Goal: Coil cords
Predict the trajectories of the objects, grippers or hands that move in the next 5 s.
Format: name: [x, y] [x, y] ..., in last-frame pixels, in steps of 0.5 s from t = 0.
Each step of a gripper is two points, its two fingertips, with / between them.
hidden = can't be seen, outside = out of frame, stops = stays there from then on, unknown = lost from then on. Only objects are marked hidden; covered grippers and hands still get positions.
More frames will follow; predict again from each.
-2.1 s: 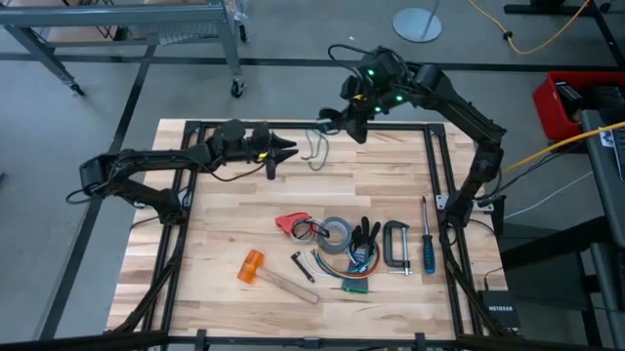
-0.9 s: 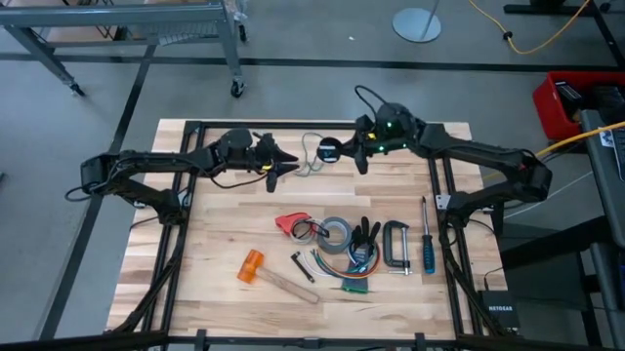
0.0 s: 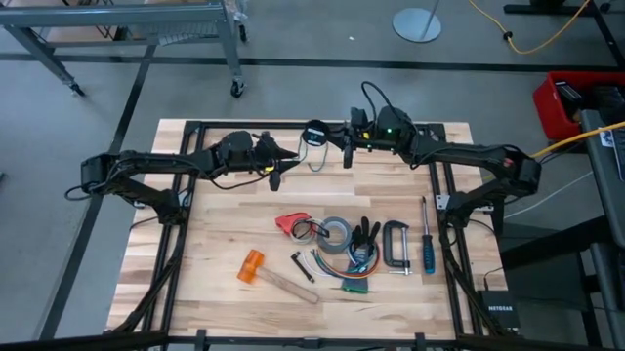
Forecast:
black wire spool: [314, 133] [314, 133] [312, 135] [311, 137] [312, 132] [303, 127] [296, 138] [297, 147] [302, 154] [307, 161] [310, 164]
green wire: [312, 156] [312, 155] [312, 156] [312, 156] [310, 155] [310, 155] [311, 163] [309, 168] stops
robot's left gripper: [298, 156]/[300, 162] [296, 153]/[299, 160] [296, 153]/[298, 159] [296, 152]/[298, 158] [297, 156]/[298, 158] [309, 167]/[309, 167] [318, 176]/[318, 176] [315, 174]/[315, 174] [315, 165]/[315, 165] [303, 160]/[303, 160] [295, 161]/[295, 161]
robot's right gripper: [319, 134]/[319, 134] [317, 134]/[317, 134] [317, 133]/[317, 133] [315, 136]/[315, 136] [316, 133]/[316, 133] [307, 127]/[307, 127] [302, 139]/[302, 139] [304, 150]/[304, 150] [308, 159]/[308, 159] [315, 161]/[315, 161] [320, 164]/[320, 164]

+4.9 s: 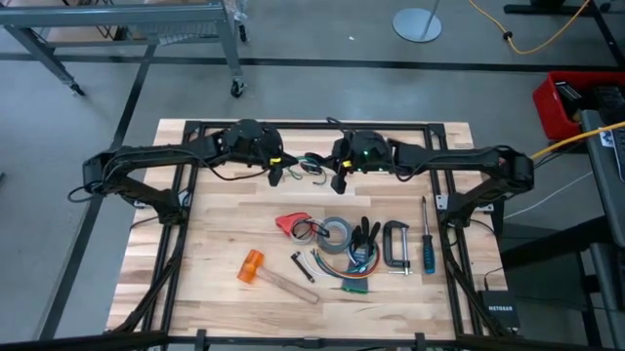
black wire spool: [311, 166] [309, 157] [308, 149] [307, 141] [307, 138] [307, 135] [305, 127] [301, 119] [298, 119] [294, 129] [292, 133]
robot's left gripper: [297, 160]/[297, 160] [294, 164]/[294, 164] [298, 162]/[298, 163] [298, 159]/[299, 164] [296, 158]/[298, 163] [295, 153]/[296, 155] [295, 151]/[295, 151] [308, 156]/[308, 156] [313, 166]/[313, 166] [309, 165]/[309, 165] [307, 166]/[307, 166]
robot's right gripper: [319, 165]/[319, 165] [320, 154]/[320, 154] [317, 141]/[317, 141] [317, 136]/[317, 136] [316, 132]/[316, 132] [316, 129]/[316, 129] [319, 121]/[319, 121] [314, 112]/[314, 112] [309, 114]/[309, 114] [308, 131]/[308, 131] [299, 131]/[299, 131]

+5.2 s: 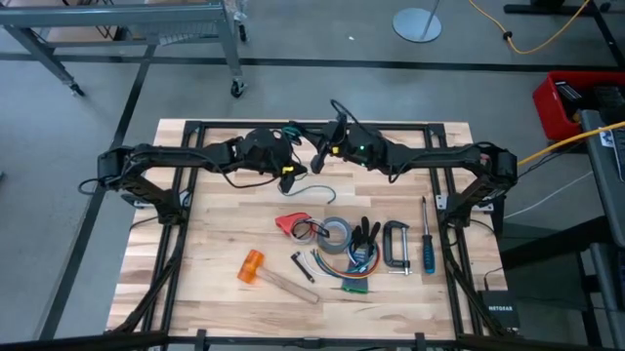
black wire spool: [292, 135] [297, 147] [300, 155] [300, 141] [305, 111] [311, 115] [302, 127] [298, 140] [299, 134] [305, 132] [299, 145]
robot's left gripper: [306, 168]/[306, 168] [296, 166]/[296, 166] [295, 163]/[295, 163] [298, 167]/[298, 167] [309, 163]/[309, 163] [311, 160]/[311, 160] [309, 163]/[309, 163] [294, 152]/[294, 152] [294, 153]/[294, 153] [304, 152]/[304, 152] [297, 150]/[297, 150]
robot's right gripper: [301, 135]/[301, 135] [312, 143]/[312, 143] [309, 158]/[309, 158] [307, 132]/[307, 132] [318, 107]/[318, 107] [320, 117]/[320, 117] [311, 123]/[311, 123] [308, 136]/[308, 136] [310, 129]/[310, 129] [314, 129]/[314, 129] [309, 144]/[309, 144]

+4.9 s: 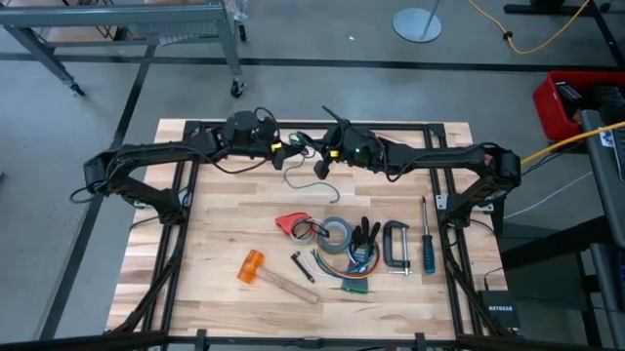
black wire spool: [299, 145] [301, 144] [303, 136] [302, 114] [300, 106] [299, 110] [297, 113] [295, 115] [291, 117] [288, 120] [290, 132]
robot's left gripper: [300, 150]/[300, 150] [290, 145]/[290, 145] [290, 154]/[291, 155] [292, 154]/[293, 162] [298, 150]/[299, 160] [297, 144]/[299, 154] [291, 138]/[294, 147] [290, 140]/[292, 146] [299, 146]/[299, 146] [307, 151]/[307, 151] [304, 150]/[304, 150]
robot's right gripper: [309, 144]/[309, 144] [310, 145]/[310, 145] [313, 131]/[313, 131] [314, 104]/[314, 104] [314, 100]/[314, 100] [311, 104]/[311, 104] [309, 107]/[310, 106] [307, 109]/[307, 109] [299, 107]/[299, 107] [296, 112]/[296, 112] [301, 128]/[301, 128]

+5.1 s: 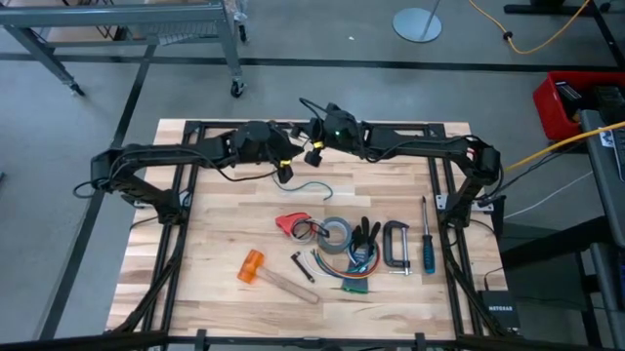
black wire spool: [291, 134] [300, 145] [295, 137] [290, 128] [290, 121] [298, 113] [300, 106] stops
green wire: [295, 176] [293, 176] [294, 175] [295, 174] [295, 173] [297, 167] [298, 158] [300, 153] stops
robot's left gripper: [303, 148]/[303, 148] [291, 140]/[291, 140] [287, 140]/[287, 140] [295, 138]/[295, 138] [296, 135]/[298, 139] [295, 134]/[298, 141] [293, 129]/[296, 136] [291, 127]/[295, 134] [291, 125]/[294, 132] stops
robot's right gripper: [303, 130]/[303, 130] [306, 143]/[306, 143] [311, 138]/[311, 138] [301, 125]/[301, 125] [301, 116]/[301, 116] [309, 108]/[309, 108] [313, 101]/[313, 101] stops

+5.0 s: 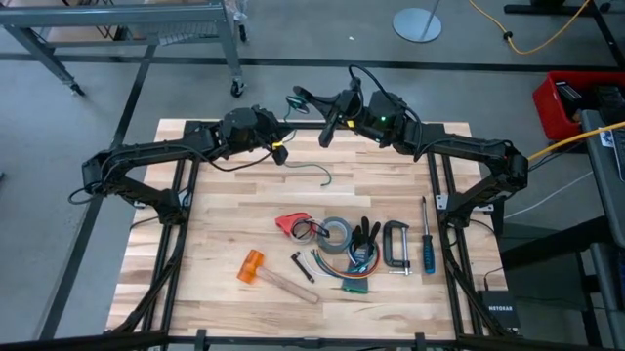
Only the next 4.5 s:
black wire spool: [298, 103] [292, 102] [288, 110] [288, 125] [298, 135] [298, 134] [299, 127] [301, 124] [300, 134] [295, 138]
robot's left gripper: [292, 128]/[292, 128] [305, 142]/[305, 142] [306, 145]/[306, 145] [306, 145]/[306, 145] [298, 137]/[298, 137] [284, 132]/[284, 132] [295, 134]/[295, 134] [294, 137]/[294, 137] [282, 134]/[282, 134] [281, 137]/[281, 137]
robot's right gripper: [309, 98]/[309, 98] [307, 92]/[307, 92] [293, 111]/[293, 111] [299, 123]/[299, 123] [307, 135]/[307, 135] [310, 131]/[310, 131] [307, 122]/[307, 122] [310, 122]/[310, 122] [309, 134]/[309, 134] [305, 134]/[305, 134]

